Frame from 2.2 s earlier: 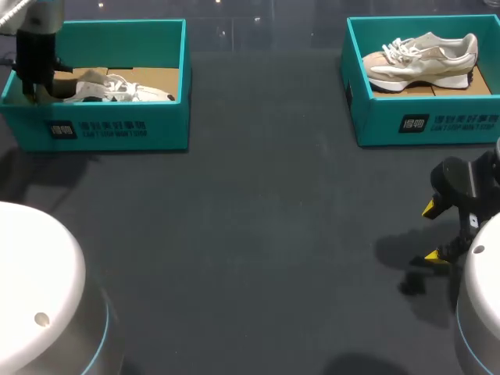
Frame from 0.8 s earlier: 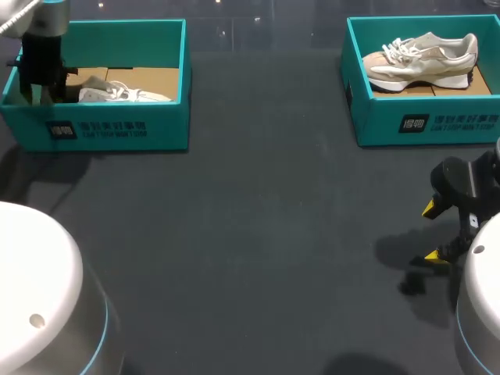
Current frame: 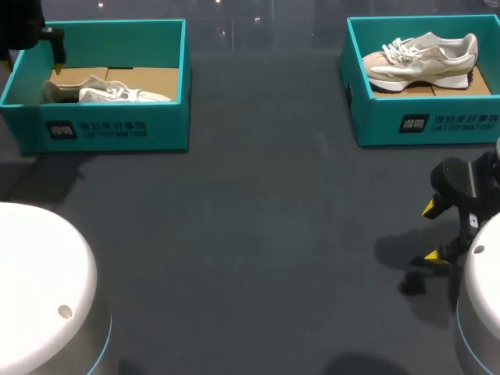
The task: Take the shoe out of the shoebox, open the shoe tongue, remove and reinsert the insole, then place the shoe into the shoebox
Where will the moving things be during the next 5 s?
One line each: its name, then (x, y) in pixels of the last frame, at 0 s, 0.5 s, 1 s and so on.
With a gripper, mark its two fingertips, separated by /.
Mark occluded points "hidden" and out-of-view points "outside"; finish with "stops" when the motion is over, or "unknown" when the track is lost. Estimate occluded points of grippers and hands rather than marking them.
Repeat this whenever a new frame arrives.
robot's left gripper: (55, 72)/(12, 69) (38, 47)/outside stops
robot's right gripper: (429, 261)/(426, 222) (429, 261)/(426, 222) (432, 244)/(437, 207) (442, 168)/(458, 139) (465, 105)/(485, 84) (469, 99)/(488, 80) (468, 71)/outside (463, 47)/(498, 36) (461, 30)/(498, 21) (461, 27)/(498, 21) (456, 36)/(494, 31)

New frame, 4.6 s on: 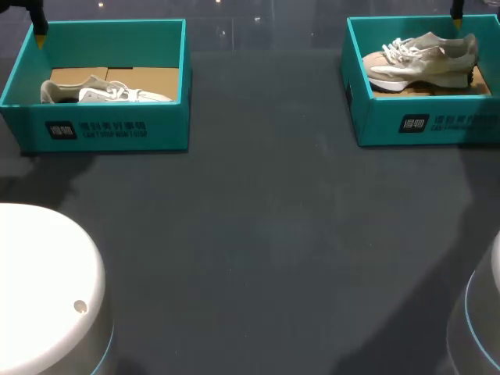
white and beige sneaker: (423, 63) (423, 63) (423, 63) (423, 63) (421, 64) (419, 64) (418, 61) (424, 55) (430, 45) hidden hidden
robot's right gripper: (460, 28)/(498, 22) (456, 39)/(493, 33) (454, 49)/(490, 44) (454, 60)/(487, 57) (454, 65)/(478, 63) (457, 65)/(473, 64) (464, 63)/(472, 62) (476, 55)/(484, 54) (487, 40)/(495, 38) (498, 19)/outside outside

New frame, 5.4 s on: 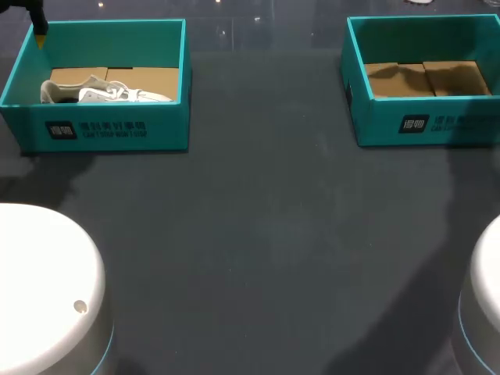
white and beige sneaker: hidden hidden hidden (343, 37) (322, 87) (291, 141) (280, 173) (275, 191) (270, 204) (266, 225) (264, 232)
robot's right gripper: outside outside outside (422, 29)/(432, 27) (402, 79)/(412, 76) (372, 128)/(382, 126) (357, 160)/(366, 159) (346, 188)/(354, 187) (345, 192)/(354, 191) (339, 218)/(347, 218) (336, 230)/(344, 230)

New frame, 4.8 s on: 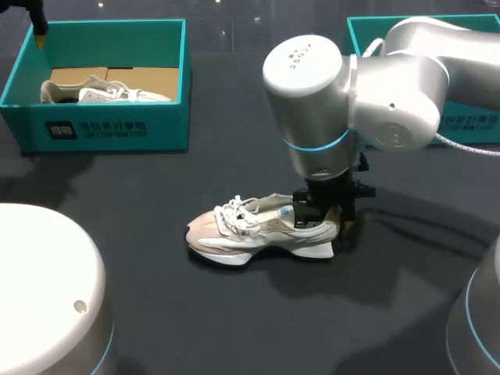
robot's right gripper: (336, 227)/(344, 226) (334, 233)/(342, 232) (326, 234)/(345, 233) (309, 212)/(354, 205) (320, 202)/(361, 184) (330, 195)/(362, 172) (351, 196)/(365, 167) (382, 205)/(378, 169) (411, 213)/(403, 177) (411, 227)/(404, 192) (405, 244)/(401, 211)

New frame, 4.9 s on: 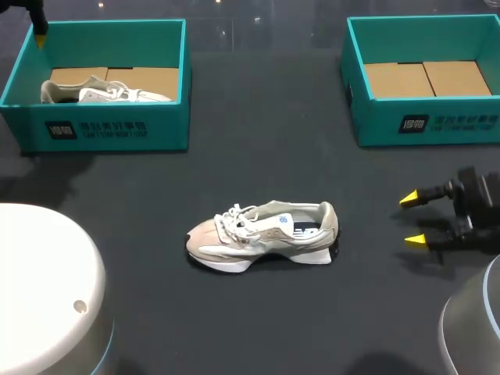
robot's right gripper: (406, 243)/(401, 209) (403, 250)/(399, 216) (389, 252)/(386, 218) (362, 252)/(360, 218) (339, 256)/(339, 222) (324, 256)/(324, 221) (316, 255)/(316, 220) (313, 256)/(312, 222) (310, 256)/(308, 222) stops

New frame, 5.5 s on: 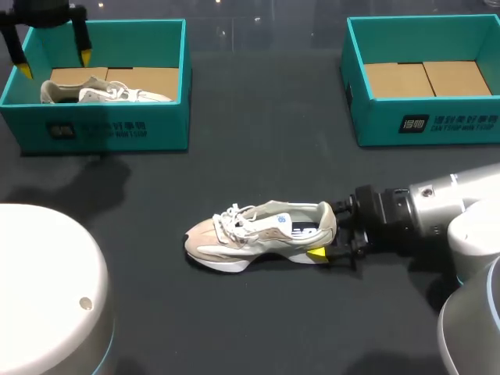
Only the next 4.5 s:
robot's left gripper: (79, 66)/(32, 77) (91, 75)/(52, 94) (117, 78)/(100, 106) (150, 118)/(159, 148) (151, 133)/(184, 158) (177, 166)/(225, 176) (196, 191)/(244, 186) (231, 197)/(276, 195) (248, 210)/(292, 213) (258, 220)/(299, 224)

